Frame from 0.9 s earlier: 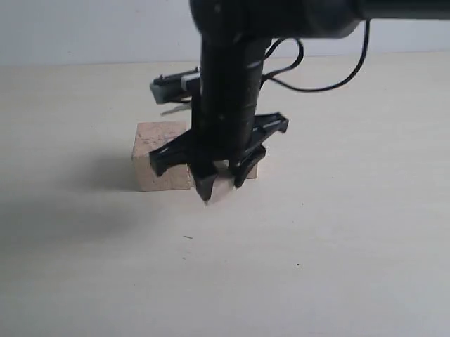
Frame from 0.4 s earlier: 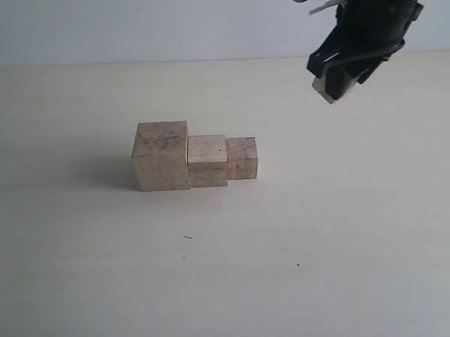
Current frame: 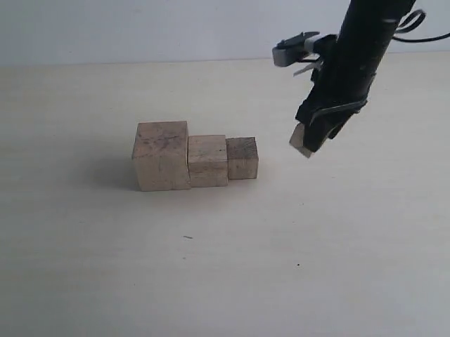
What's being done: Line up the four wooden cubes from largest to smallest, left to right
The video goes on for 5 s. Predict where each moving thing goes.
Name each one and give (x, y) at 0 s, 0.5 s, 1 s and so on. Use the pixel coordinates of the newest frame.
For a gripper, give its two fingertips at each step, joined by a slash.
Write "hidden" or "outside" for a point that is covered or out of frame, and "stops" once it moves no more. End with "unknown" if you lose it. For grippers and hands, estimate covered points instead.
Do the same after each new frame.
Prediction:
smallest wooden cube: (304, 140) (291, 161) (279, 147) (280, 152) (278, 157) (272, 161) (273, 161) (272, 160) (269, 159) (266, 160) (265, 160)
robot's right gripper: (310, 147)/(326, 135) (302, 174)/(303, 157) (288, 160)/(291, 142) (288, 163)/(291, 145) (288, 169)/(291, 151) (285, 171)/(289, 150) (302, 155)/(317, 135) (295, 164)/(310, 145) (283, 158)/(300, 141) (280, 160)/(298, 143) (286, 156)/(304, 139)

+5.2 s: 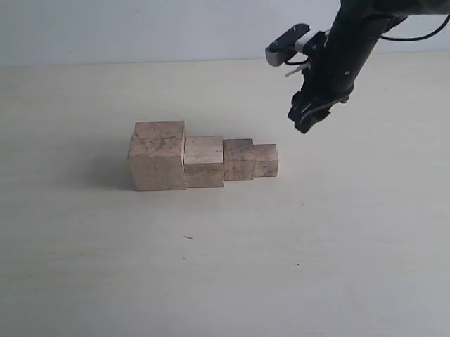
robot's right gripper: (299, 130)/(317, 112) (313, 72)/(314, 72) (344, 62)/(344, 62) (396, 23)/(397, 23) outside outside outside outside outside stops

